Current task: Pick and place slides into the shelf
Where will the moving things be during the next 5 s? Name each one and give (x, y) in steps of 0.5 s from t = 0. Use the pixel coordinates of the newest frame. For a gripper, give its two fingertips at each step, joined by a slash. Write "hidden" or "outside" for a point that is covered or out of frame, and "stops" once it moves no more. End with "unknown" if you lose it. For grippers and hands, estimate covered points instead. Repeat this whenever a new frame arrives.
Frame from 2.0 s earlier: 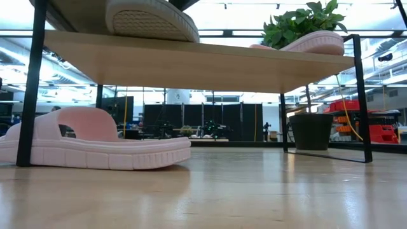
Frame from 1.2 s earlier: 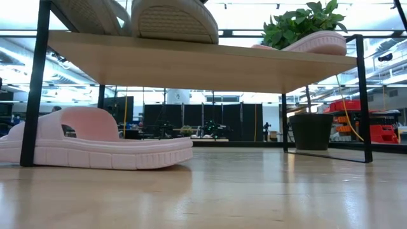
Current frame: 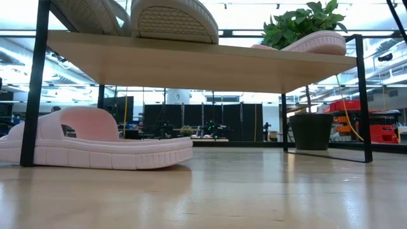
pink slide sandal: (94, 143) (94, 143) (93, 143) (93, 143) (100, 143) (106, 143) (113, 143) (120, 143) (123, 142) (125, 142) (127, 142)
beige slide sandal: (95, 15) (95, 15) (94, 15) (114, 14) (127, 14) (136, 16) (142, 18) (148, 20) (152, 21) (156, 21) (164, 23)
beige slide sandal: (176, 25) (176, 25) (173, 25) (176, 26) (186, 26) (195, 27) (205, 27) (215, 28) (221, 28) (226, 29) (236, 29)
wooden shelf with black frame: (196, 81) (196, 81) (195, 82) (197, 82) (204, 82) (211, 82) (218, 82) (226, 82) (229, 82) (232, 82) (235, 82)
pink slide sandal: (297, 50) (297, 50) (294, 50) (297, 50) (304, 51) (310, 52) (315, 52) (321, 53) (324, 53) (326, 53) (329, 54)
robot's right gripper: outside outside/(110, 0) (103, 0)/(104, 0) outside outside outside (153, 21)/(153, 21) (151, 28)/(151, 28) (158, 33)/(158, 33) (162, 35)/(162, 35) (163, 29)/(163, 29)

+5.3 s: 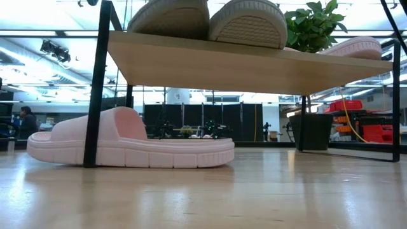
beige slide sandal: (169, 25) (164, 24) (160, 23) stops
robot's left gripper: outside outside outside outside (67, 20)/(68, 10) (53, 40)/(57, 30) (76, 42)/(78, 29) (75, 32)/(76, 21) (55, 79)/(60, 63) (41, 125)/(56, 107) (56, 136)/(71, 120)
robot's right gripper: (171, 32)/(171, 32) (154, 20)/(154, 21) outside outside outside outside outside outside outside stops

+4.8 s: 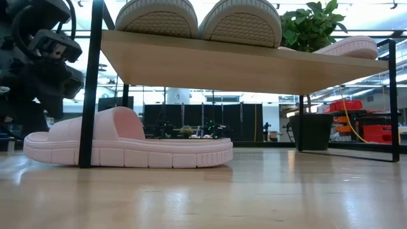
pink slide sandal: (127, 142) (127, 142) (118, 140) (84, 135) (80, 98) (60, 60) (69, 41) (69, 33) (64, 25) hidden hidden
beige slide sandal: (160, 24) (160, 24) (159, 23) (153, 20) (154, 20) (156, 21) (164, 23) (169, 25) stops
beige slide sandal: (235, 28) (236, 28) (236, 27) (232, 25) (232, 25) (234, 26) (240, 27) (245, 29) stops
robot's left gripper: (51, 131)/(66, 115) (47, 153)/(61, 140) (64, 146)/(66, 144) (27, 128)/(28, 126) (36, 75)/(37, 74) (30, 24)/(31, 22) (46, 3)/(47, 1) (44, 1)/outside outside outside outside

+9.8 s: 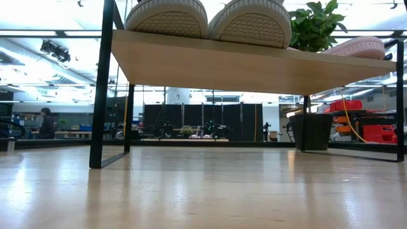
pink slide sandal: hidden (275, 8) (303, 29) (268, 29) (258, 31) (248, 33) (247, 32) (249, 30) stops
beige slide sandal: (168, 25) (168, 25) (165, 25) (157, 24) (145, 22) (132, 21) (125, 18) (119, 15) (113, 13) (111, 12) (109, 11)
beige slide sandal: (244, 29) (244, 29) (241, 28) (234, 27) (224, 26) (214, 24) (210, 22) (208, 19) (207, 17) stops
wooden shelf with black frame: (239, 82) (239, 82) (237, 82) (231, 81) (220, 81) (210, 80) (206, 80) (204, 79) (202, 78) (200, 78) (198, 78)
pink slide sandal: (333, 54) (333, 54) (331, 54) (326, 53) (318, 53) (311, 52) (309, 51) stops
robot's right gripper: outside outside (260, 22)/(260, 22) (242, 22)/(242, 22) (232, 34)/(233, 34) (228, 37)/(228, 37) (226, 33)/(226, 33) (224, 29)/(224, 29) (221, 30)/(221, 30) (225, 42)/(226, 44) (226, 41)/(226, 44)

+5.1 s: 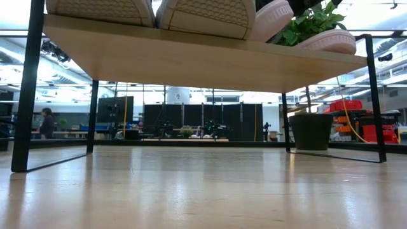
robot's right gripper: (226, 37)/(226, 41) (233, 28)/(231, 34) (254, 14)/(248, 20) outside/(303, 4) (307, 16)/(287, 19) (321, 25)/(302, 23) (337, 18)/(315, 20) (329, 19)/(321, 20) (326, 22)/(325, 22) (338, 13)/(323, 17) (337, 30)/(324, 33)

